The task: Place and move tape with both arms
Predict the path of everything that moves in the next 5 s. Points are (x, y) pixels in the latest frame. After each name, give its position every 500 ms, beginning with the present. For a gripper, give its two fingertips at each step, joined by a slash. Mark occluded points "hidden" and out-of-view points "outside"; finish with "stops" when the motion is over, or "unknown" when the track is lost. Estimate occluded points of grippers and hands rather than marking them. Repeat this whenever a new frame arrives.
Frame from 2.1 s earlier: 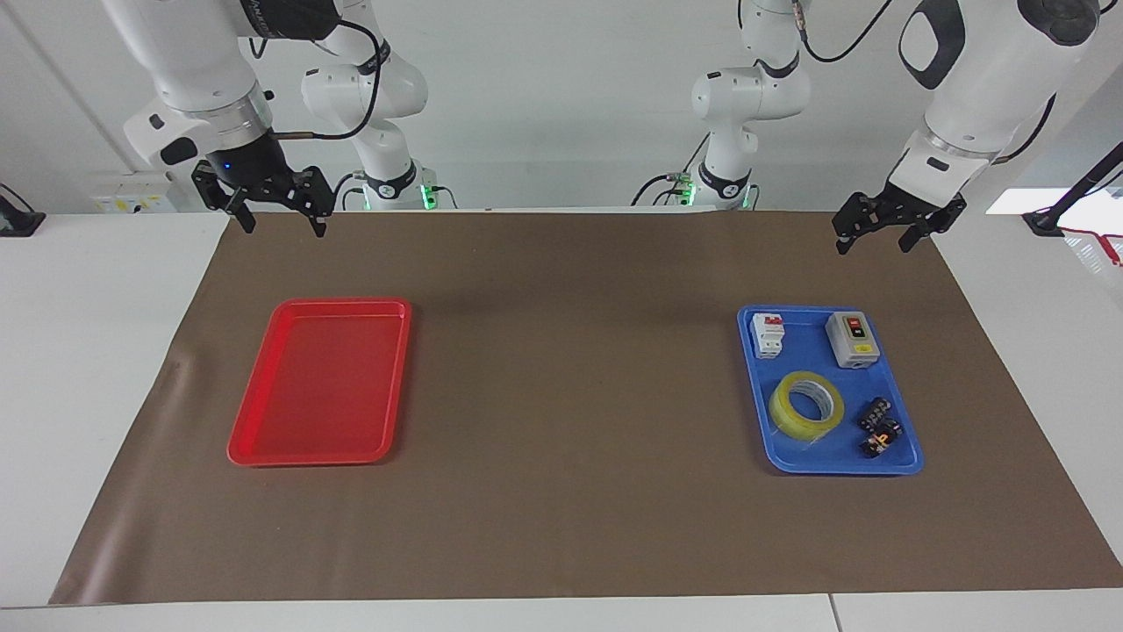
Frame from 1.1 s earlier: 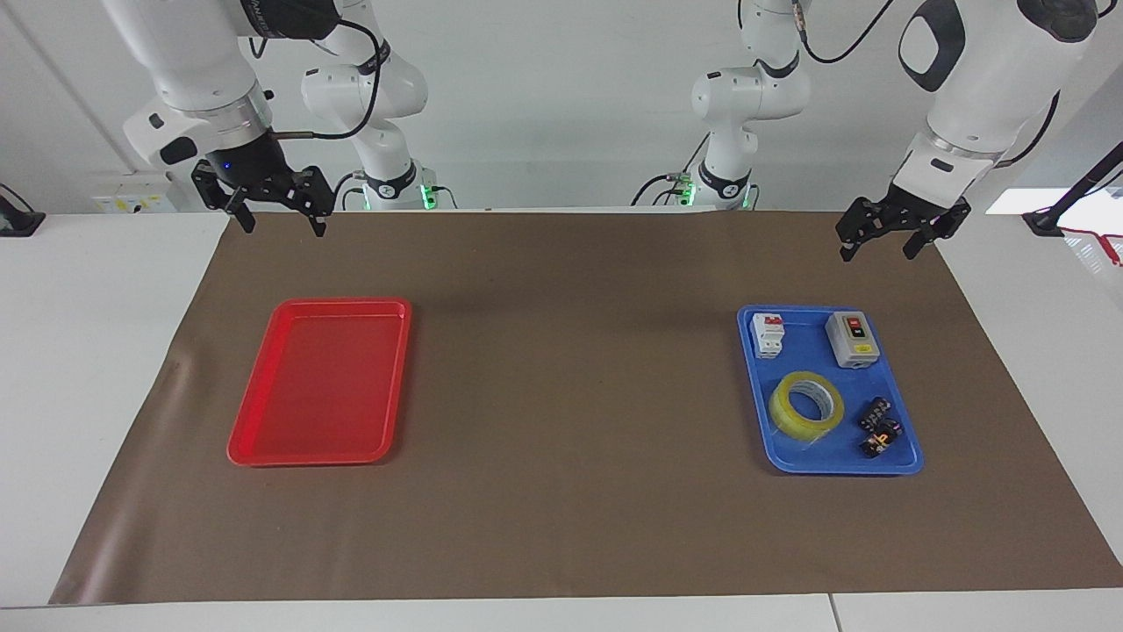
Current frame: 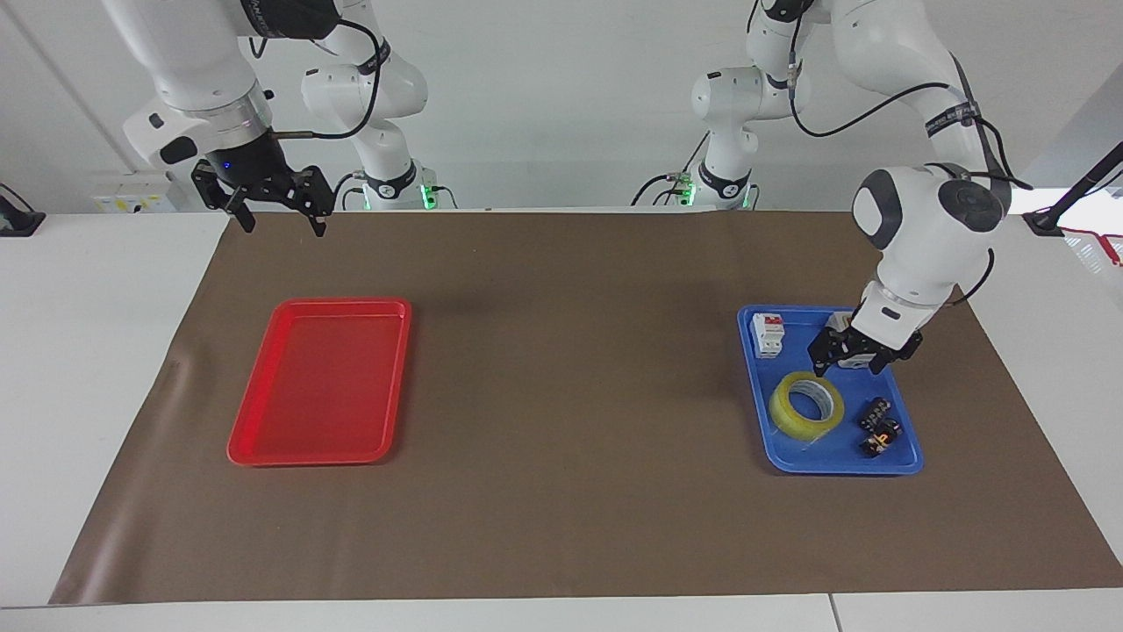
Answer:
yellow tape roll: (805, 406) (805, 406) (805, 406) (797, 389) (784, 360) (699, 347) (627, 356) (608, 377) stops
robot's left gripper: (821, 372)/(873, 369) (814, 397)/(862, 393) (808, 398)/(843, 396) (819, 398)/(830, 398) (827, 364)/(838, 363) (719, 342)/(730, 340) (646, 352)/(656, 349) (625, 373)/(636, 370) (623, 376)/(633, 373) (625, 380)/(659, 367) (684, 369)/(728, 350)
robot's right gripper: (252, 227)/(318, 231) (252, 227)/(318, 231) (252, 227)/(318, 231) (252, 227)/(318, 231) (252, 227)/(318, 231) (252, 227)/(318, 231) (252, 227)/(318, 231) (250, 227)/(316, 231) (249, 229)/(316, 230) (252, 230)/(318, 231) (321, 248)/(383, 245)

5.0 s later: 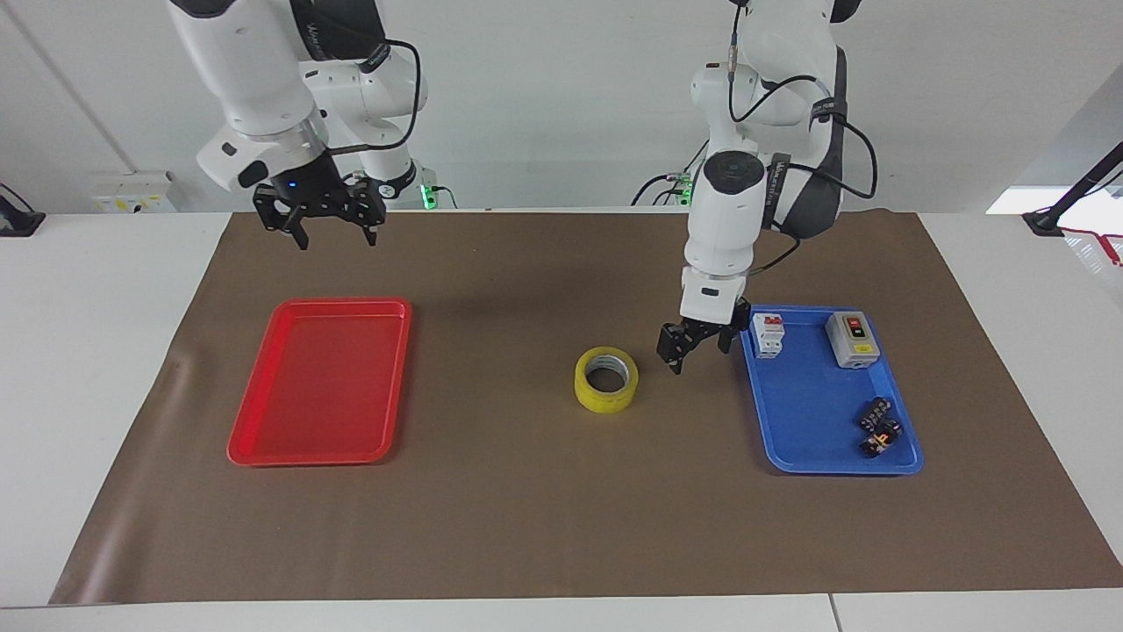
yellow tape roll: (605, 379) (605, 379) (605, 379) (605, 379) (605, 379) (607, 375) (602, 374) (545, 376) (396, 381) (334, 372) (332, 363)
robot's left gripper: (679, 370)/(723, 351) (753, 335)/(802, 322) (825, 284)/(879, 276) (861, 259)/(918, 252) (864, 255)/(919, 249) (858, 252)/(913, 246) (845, 250)/(901, 245) stops
robot's right gripper: (308, 245)/(371, 242) (462, 308)/(519, 304) (546, 348)/(594, 341) (545, 374)/(593, 366) (556, 387)/(601, 379) (573, 384)/(588, 381) (570, 381)/(581, 379) (515, 379)/(528, 378) (359, 388)/(371, 386) (289, 383)/(301, 379) (300, 374)/(311, 371)

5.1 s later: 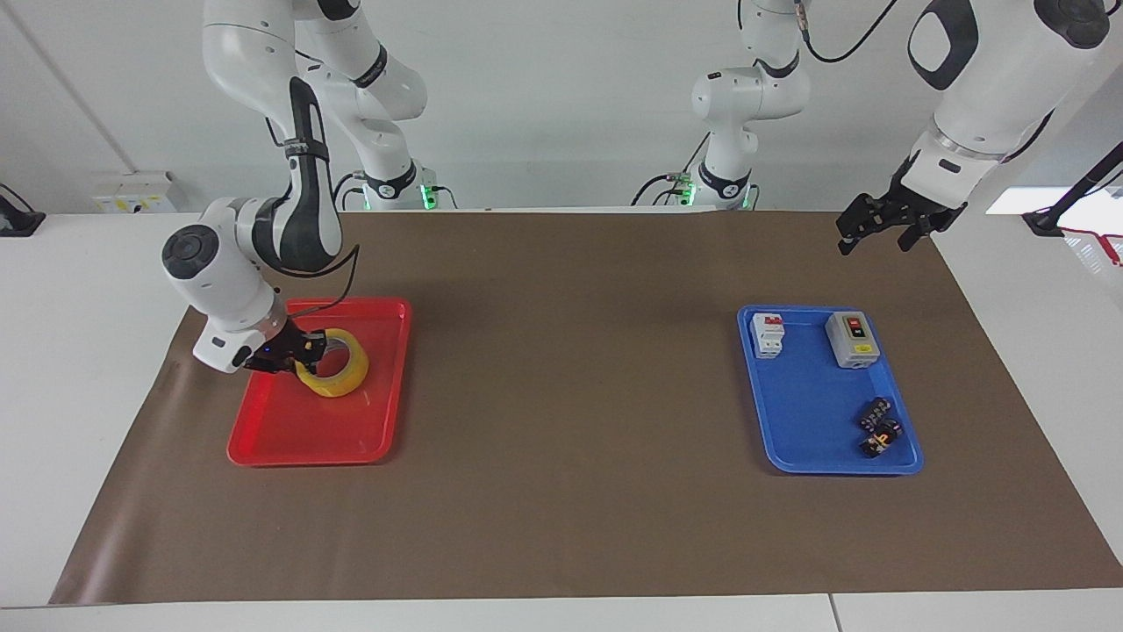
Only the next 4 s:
robot's right gripper: (300, 374)/(312, 371) (296, 375)/(317, 369) (273, 368)/(330, 361) (244, 296)/(306, 303) (228, 221)/(291, 230) (240, 224)/(304, 232) stops

